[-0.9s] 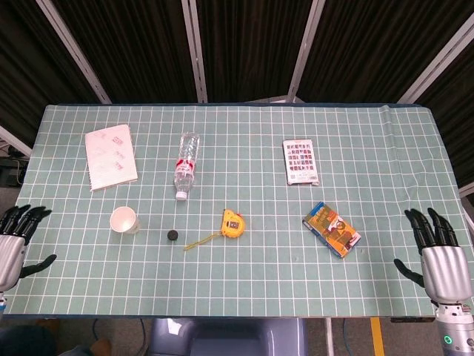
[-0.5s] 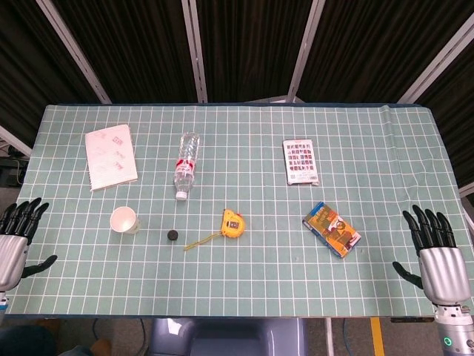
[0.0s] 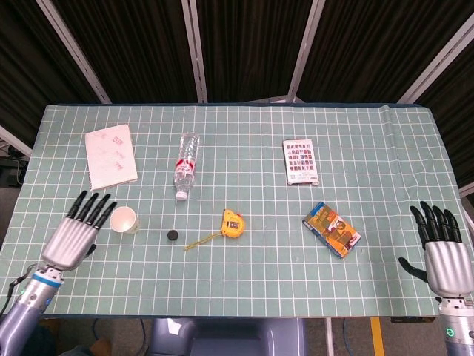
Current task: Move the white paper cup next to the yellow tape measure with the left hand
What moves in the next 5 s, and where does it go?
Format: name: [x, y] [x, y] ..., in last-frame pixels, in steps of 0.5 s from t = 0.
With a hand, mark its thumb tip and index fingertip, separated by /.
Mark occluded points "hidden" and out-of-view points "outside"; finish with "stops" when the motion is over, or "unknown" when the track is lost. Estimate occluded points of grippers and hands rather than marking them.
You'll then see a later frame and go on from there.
white paper cup: [125, 220] [125, 220] [125, 220] [128, 219] [131, 218] [134, 215] [138, 211] [135, 209] [132, 208] [149, 211] [168, 220]
left robot hand: [95, 246]/[116, 202] [136, 238]/[162, 211] [136, 234]/[151, 219] [127, 231]/[140, 207] [129, 229]/[138, 206] [128, 230]/[140, 199] [131, 229]/[151, 198] [142, 226]/[162, 207] [142, 223]/[159, 208] [154, 222]/[161, 201] [169, 227]/[169, 203]
right robot hand: [400, 259]/[412, 207] [410, 255]/[426, 203] [415, 254]/[433, 202] stops

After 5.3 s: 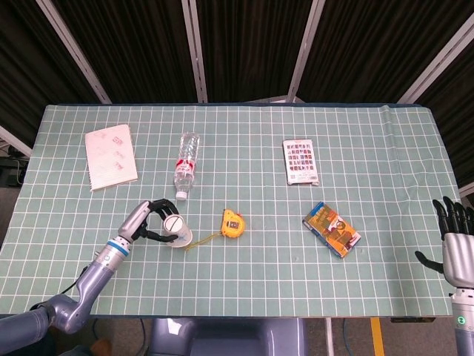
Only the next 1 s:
left robot hand: [177, 237]/[178, 214] [176, 238]/[177, 214] [171, 239]/[171, 197]

